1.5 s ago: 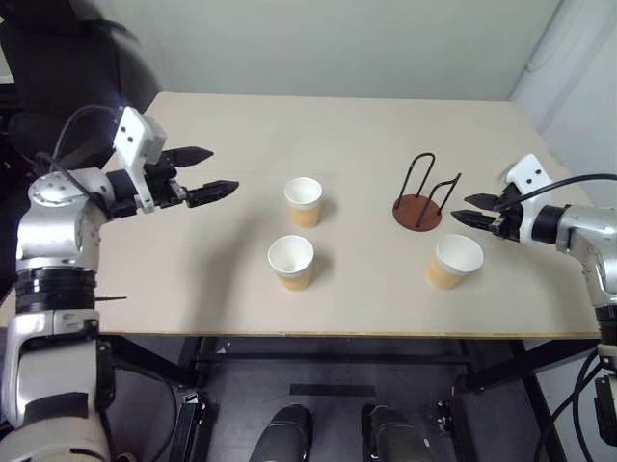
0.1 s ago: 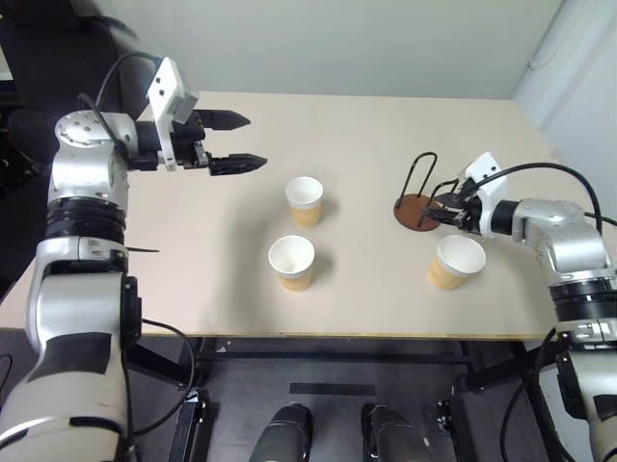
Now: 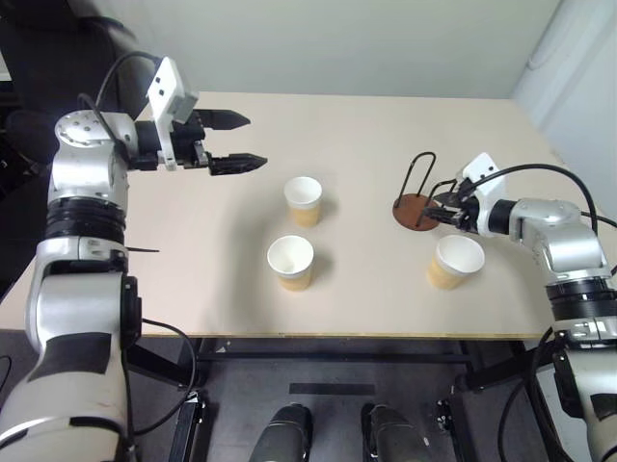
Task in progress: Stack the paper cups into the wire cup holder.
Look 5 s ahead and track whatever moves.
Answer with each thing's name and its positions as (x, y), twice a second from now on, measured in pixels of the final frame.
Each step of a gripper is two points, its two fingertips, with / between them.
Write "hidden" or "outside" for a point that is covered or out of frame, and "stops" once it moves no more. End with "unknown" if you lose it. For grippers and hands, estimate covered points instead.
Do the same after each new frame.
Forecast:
wire cup holder with wooden base: (423, 196) (422, 197) (421, 198) (394, 219) (371, 240) (360, 241) (362, 235) (365, 229) stops
left gripper: (251, 122)/(268, 160) (248, 120)/(266, 158) (245, 119)/(264, 157) (244, 120)/(262, 159) (248, 122)/(265, 161) (247, 123)/(264, 162) (245, 123)/(262, 161) (244, 122)/(261, 161) (244, 122)/(261, 161) (255, 139)/(265, 177) (262, 142)/(268, 182)
right gripper: (432, 197)/(421, 211) (424, 199)/(416, 208) (415, 200)/(412, 206) (393, 223)/(390, 228) (371, 246)/(368, 251) (360, 246)/(357, 251) (361, 241)/(358, 246) (362, 234)/(360, 240) (369, 224)/(358, 248) (383, 239)/(372, 264) (408, 218)/(397, 246)

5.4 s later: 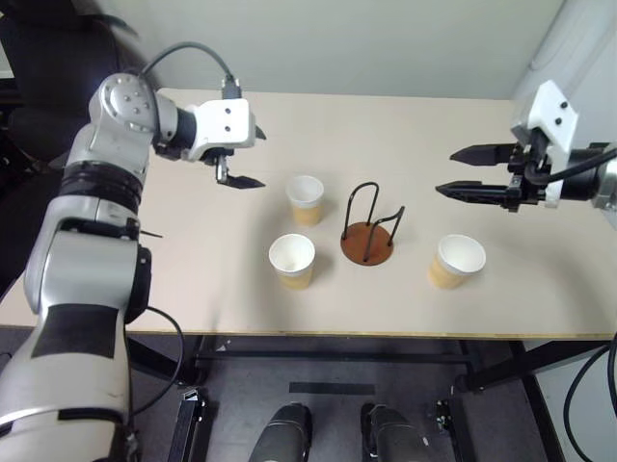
wire cup holder with wooden base: (369, 228) (369, 228) (369, 228) (369, 228) (369, 228) (369, 228) (369, 228) (369, 228) (369, 228) (384, 232) (391, 234)
white and tan paper cup: (304, 201) (304, 201) (305, 201) (306, 200) (308, 196) (314, 173) (320, 151) (349, 148) (371, 160) (374, 177) (380, 175)
white and tan paper cup: (456, 261) (461, 260) (461, 260) (461, 260) (461, 260) (461, 260) (461, 260) (461, 260) (461, 260) (466, 262) (469, 263)
white and tan paper cup: (291, 262) (291, 262) (293, 261) (295, 260) (296, 260) (296, 260) (296, 260) (296, 260) (296, 260) (301, 260) (304, 260)
left gripper: (267, 139)/(266, 186) (270, 157)/(266, 202) (284, 166)/(278, 207) (298, 175)/(289, 212) (307, 189)/(302, 199) (310, 172)/(305, 181) (313, 155)/(307, 162) (339, 154)/(333, 161) (362, 166)/(356, 172) (363, 183)/(357, 189) (369, 180)/(363, 186)
right gripper: (449, 158)/(435, 189) (471, 146)/(458, 178) (474, 144)/(460, 176) (477, 141)/(462, 174) (479, 143)/(465, 175) (483, 160)/(473, 191) (486, 177)/(480, 207) (491, 189)/(486, 219) (496, 193)/(491, 224) (493, 197)/(488, 228) (495, 198)/(489, 229)

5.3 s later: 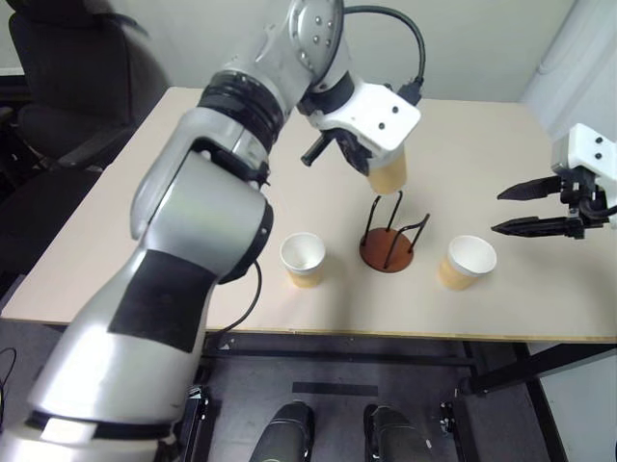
white and tan paper cup: (386, 166) (399, 183) (400, 208) (398, 227) (396, 231) (394, 231) (389, 230) stops
white and tan paper cup: (469, 263) (469, 263) (469, 263) (469, 263) (469, 263) (466, 262) (460, 260) (457, 260) (458, 261) (462, 223) (441, 158)
white and tan paper cup: (304, 260) (304, 260) (304, 260) (304, 260) (304, 260) (304, 260) (301, 260) (297, 261) (297, 261) (295, 262) (291, 263)
left gripper: (374, 169)/(368, 176) (387, 186)/(381, 192) (393, 191)/(375, 207) (396, 185)/(365, 214) (371, 139)/(351, 180) (322, 95)/(326, 135) (302, 116)/(308, 150) (300, 138)/(303, 174) (297, 158)/(294, 196) (295, 161)/(292, 200) (287, 159)/(285, 196)
right gripper: (496, 197)/(491, 229) (500, 199)/(493, 231) (497, 205)/(491, 236) (495, 208)/(488, 239) (490, 213)/(483, 244) (480, 229)/(474, 259) (470, 244)/(467, 274) (455, 253)/(455, 282) (452, 264)/(451, 284) (457, 235)/(453, 244) (440, 173)/(434, 183)

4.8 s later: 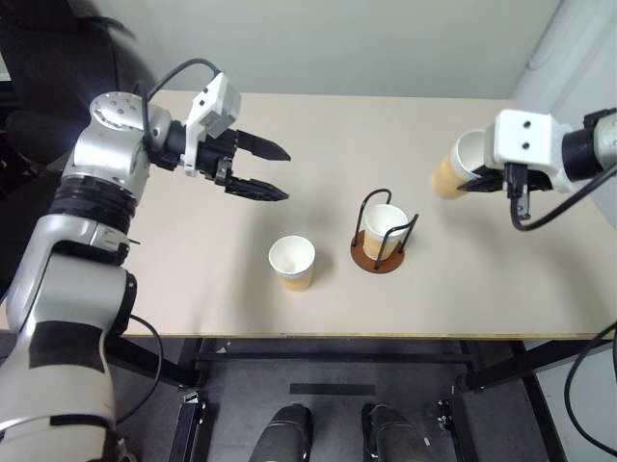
white and tan paper cup: (465, 164) (427, 169) (402, 188) (396, 200) (388, 221) stops
left gripper: (291, 159)/(289, 197) (285, 159)/(284, 196) (281, 159)/(281, 196) (278, 158)/(278, 195) (275, 160)/(275, 197) (281, 168)/(278, 206) (308, 198)/(295, 236) (309, 200)/(292, 236) (308, 222)/(289, 255) (311, 229)/(294, 257) (304, 245)/(300, 251)
right gripper: (460, 180)/(457, 189) (427, 183)/(422, 194) (406, 200)/(401, 212) (399, 209)/(396, 222) (385, 218)/(389, 236) (392, 172)/(391, 202) (426, 171)/(421, 199) (442, 170)/(437, 198) (444, 176)/(440, 204) (449, 178)/(444, 205) (453, 182)/(447, 209)

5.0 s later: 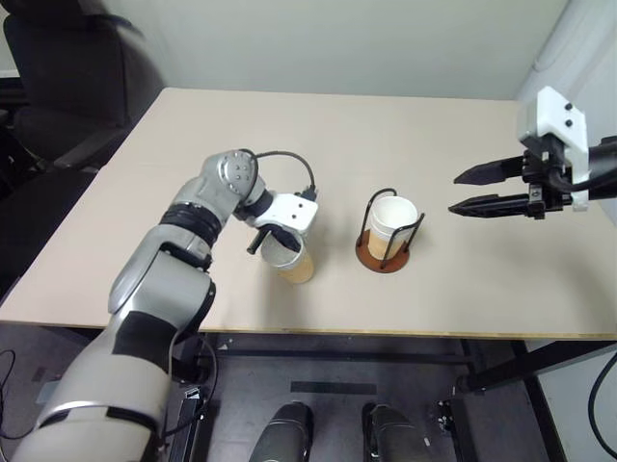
white and tan paper cup: (389, 225) (389, 225) (389, 225) (396, 226) stops
white and tan paper cup: (287, 256) (274, 219) (302, 181) (355, 169) (377, 166) (386, 176) (393, 187) (397, 197) (401, 204) (405, 212) (405, 220)
left gripper: (304, 245)/(300, 251) (291, 209)/(286, 216) (319, 168)/(314, 176) (376, 156)/(371, 165) (399, 154)/(395, 162) (407, 165)/(403, 173) (413, 175)/(409, 182) (416, 184)/(412, 192) (421, 186)/(411, 203) (434, 162)/(421, 198) (420, 122)/(417, 168)
right gripper: (453, 182)/(447, 209) (463, 182)/(458, 209) (476, 183)/(472, 209) (490, 184)/(485, 210) (498, 187)/(492, 213) (497, 192)/(491, 218) (496, 198)/(490, 224) (494, 201)/(489, 228) stops

